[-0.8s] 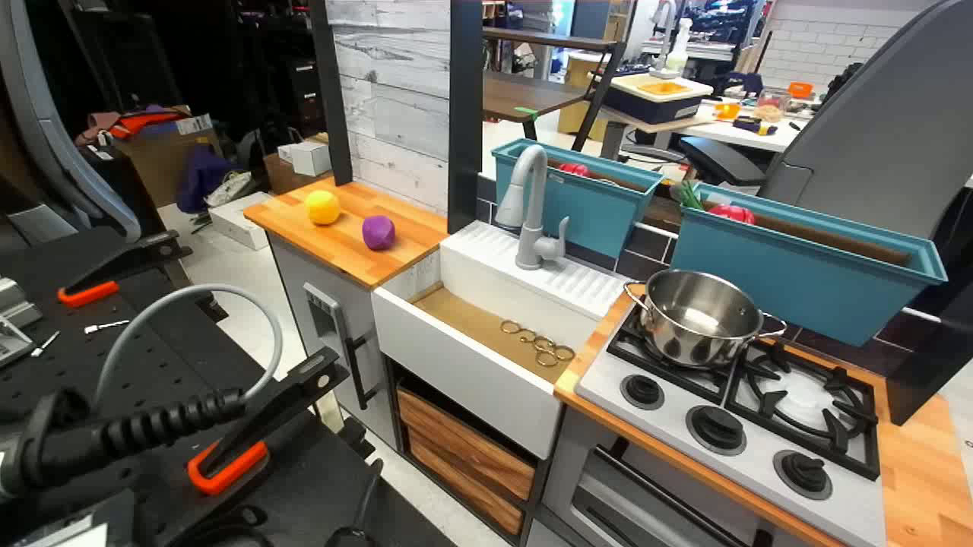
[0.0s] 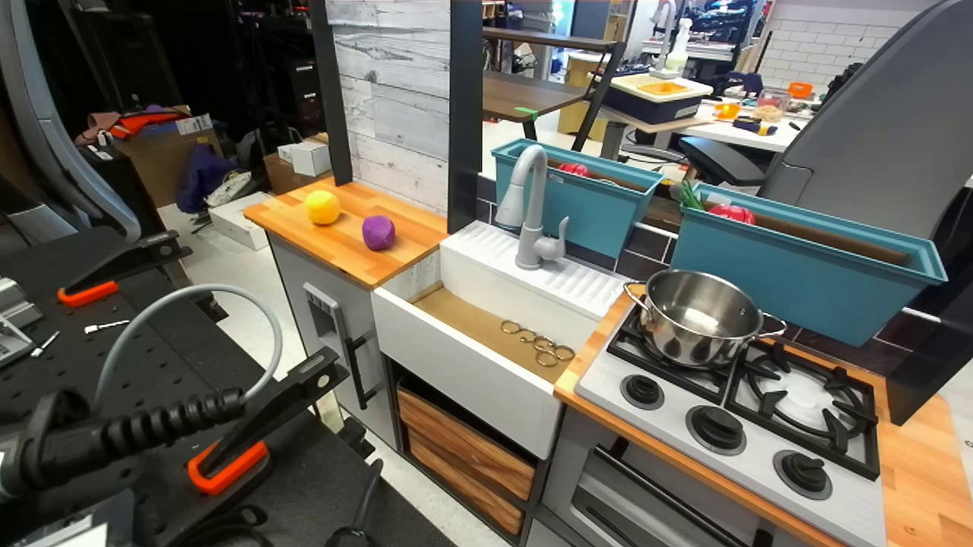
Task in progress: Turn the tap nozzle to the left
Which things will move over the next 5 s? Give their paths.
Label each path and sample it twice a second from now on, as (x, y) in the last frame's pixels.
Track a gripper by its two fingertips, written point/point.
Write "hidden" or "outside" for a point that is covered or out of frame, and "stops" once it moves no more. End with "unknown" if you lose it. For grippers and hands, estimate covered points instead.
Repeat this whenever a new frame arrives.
gripper: outside outside (241, 21)/(217, 27) (399, 162)/(373, 156) (472, 206)/(453, 196) (498, 214)/(483, 201) (532, 211)/(515, 199) (554, 210)/(533, 199) (556, 216)/(522, 210) (560, 214)/(521, 211) (532, 213)/(516, 211)

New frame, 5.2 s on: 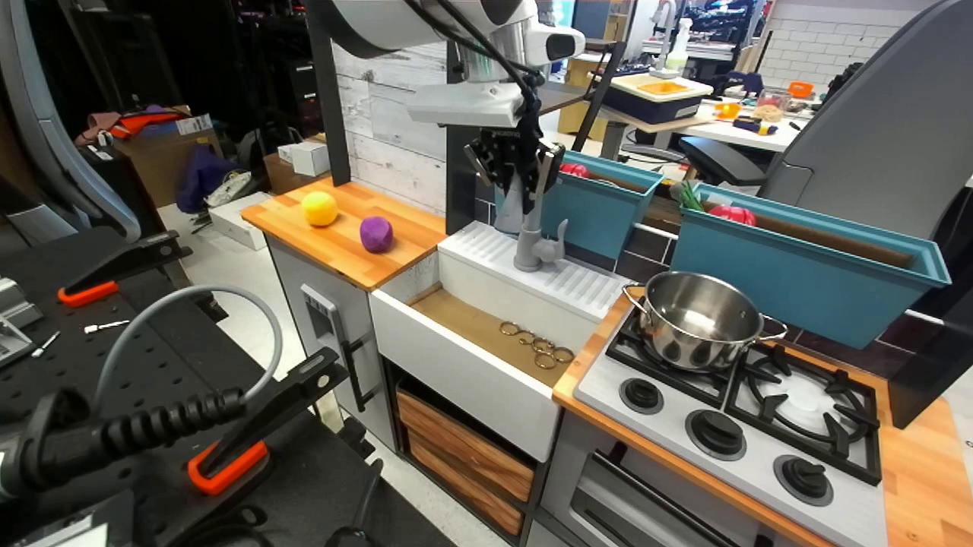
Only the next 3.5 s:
grey toy tap nozzle: (521, 202) (515, 202) (508, 201) stops
gripper: (530, 214)/(516, 211) (519, 214)/(506, 211) (507, 208)/(499, 203) (494, 202)/(490, 195) (488, 195)/(486, 186) (486, 189)/(485, 179) (453, 186)/(448, 161) (269, 178)/(261, 146)

